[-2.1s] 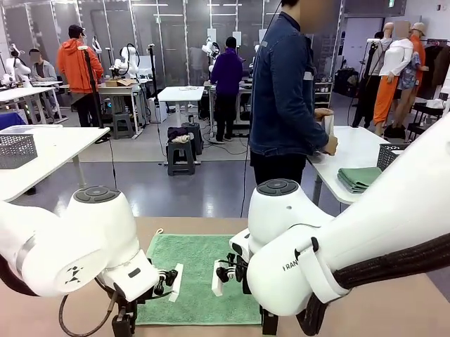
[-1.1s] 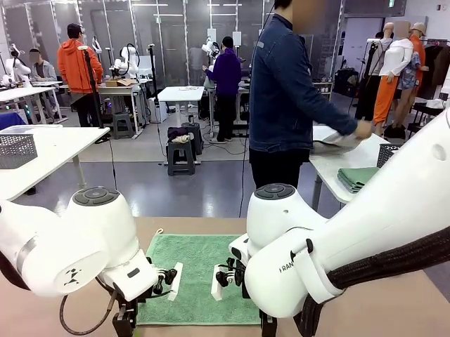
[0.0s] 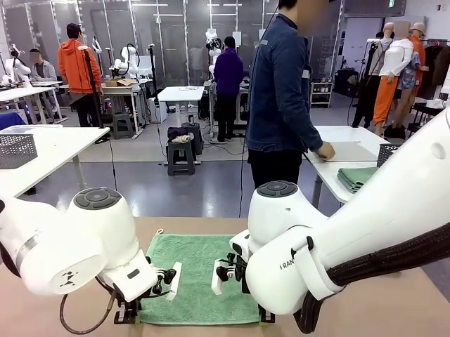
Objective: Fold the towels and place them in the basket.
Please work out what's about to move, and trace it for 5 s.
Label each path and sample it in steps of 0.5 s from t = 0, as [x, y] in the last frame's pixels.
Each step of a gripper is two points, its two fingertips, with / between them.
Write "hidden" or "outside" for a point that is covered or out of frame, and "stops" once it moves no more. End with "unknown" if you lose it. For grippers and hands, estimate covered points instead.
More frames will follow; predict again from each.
green towel: [200, 279] [200, 278] [200, 277] [200, 276] [200, 263] [200, 260] [200, 260] [201, 258] [202, 257] [203, 253] [204, 251]
robot's left gripper: [137, 320]/[138, 316] [138, 318]/[139, 315] [138, 318]/[139, 315] [138, 308]/[138, 306] [138, 275]/[139, 273] [141, 265]/[142, 263] [141, 265]/[142, 263] [147, 246]/[147, 245] [157, 238]/[157, 236] stops
robot's right gripper: [264, 323]/[264, 325] [264, 322]/[264, 325] [263, 320]/[263, 323] [262, 312]/[262, 314] [257, 275]/[257, 278] [255, 261]/[255, 263] [254, 262]/[254, 264] [251, 247]/[251, 248] [246, 234]/[246, 236] [250, 227]/[250, 228] [255, 228]/[255, 230]

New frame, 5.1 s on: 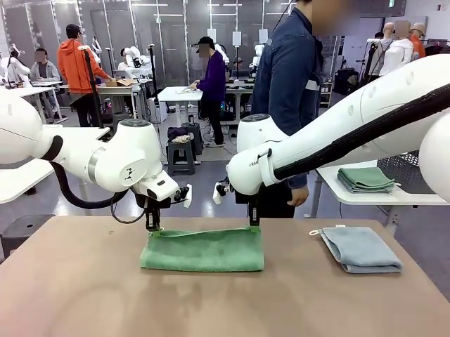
robot's left gripper: [157, 235]/[157, 234] [157, 240]/[157, 234] [151, 230]/[153, 214] [129, 212]/[136, 192] [120, 218]/[130, 196] [124, 217]/[134, 195] [120, 212]/[130, 193] [108, 213]/[118, 197] stops
robot's right gripper: [255, 229]/[255, 230] [253, 225]/[253, 231] [255, 211]/[253, 227] [274, 202]/[267, 220] [296, 213]/[267, 214] [280, 222]/[253, 207] [273, 234]/[251, 217] [273, 234]/[251, 216] [270, 235]/[247, 219] [264, 246]/[236, 235] [266, 252]/[238, 245]

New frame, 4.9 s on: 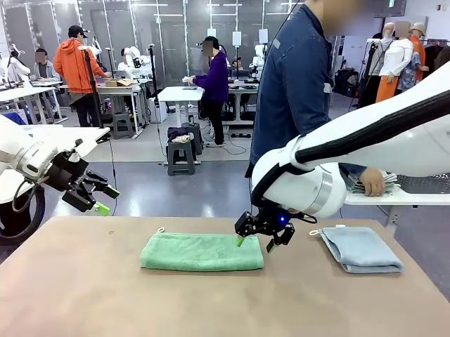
green towel: [202, 252] [202, 252] [202, 252] [202, 252] [202, 252] [202, 252] [212, 251] [222, 251] [221, 250] [218, 250] [213, 250]
robot's right gripper: [267, 252]/[238, 244] [265, 251]/[237, 246] [264, 253]/[238, 249] [263, 253]/[239, 249] [260, 255]/[242, 253] [256, 255]/[252, 254] [256, 254]/[254, 254] [270, 252]/[268, 252] [282, 237]/[280, 237] [258, 216]/[256, 216] [225, 224]/[223, 224]

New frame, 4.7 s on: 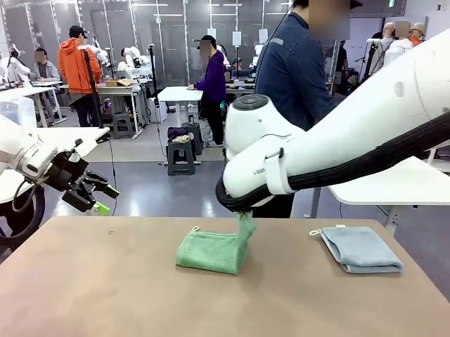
green towel: [217, 249] [211, 250] [206, 250] stops
robot's right gripper: [244, 217]/[242, 217] [213, 227]/[211, 227] [201, 229]/[200, 228] [202, 235]/[198, 233] [206, 231]/[189, 224] [231, 245]/[212, 237] [243, 257]/[225, 248] stops

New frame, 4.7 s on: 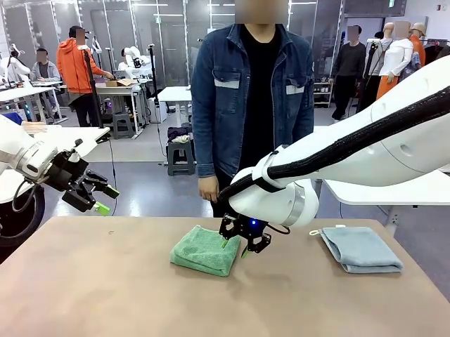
green towel: [206, 251] [206, 251] [206, 251] [206, 251] [206, 251] [205, 251] [205, 251] [203, 250] [229, 241] [274, 231] [317, 223]
robot's right gripper: [242, 256]/[224, 246] [242, 256]/[224, 246] [241, 255]/[224, 246] [239, 256]/[223, 246] [233, 255]/[224, 249] [229, 252]/[228, 252] [229, 252]/[228, 251] [229, 252]/[228, 251] [244, 229]/[242, 228] [292, 204]/[290, 203] [322, 201]/[320, 200]

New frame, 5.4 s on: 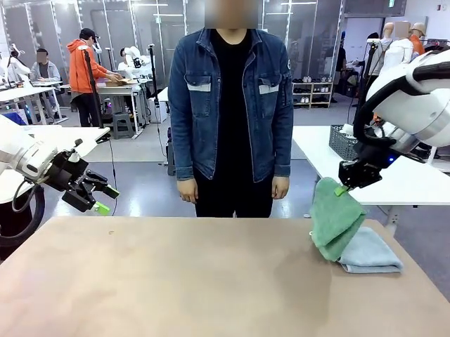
green towel: [335, 218] [341, 220] [348, 221] [354, 223] [356, 230] [361, 238] [363, 241] stops
robot's right gripper: [339, 194]/[338, 194] [345, 194]/[344, 194] [345, 193]/[344, 192] [359, 200]/[358, 200] [365, 209]/[364, 208] [381, 226]/[377, 223] [389, 234]/[376, 227] [414, 218]/[391, 211] outside/[424, 129] outside outside

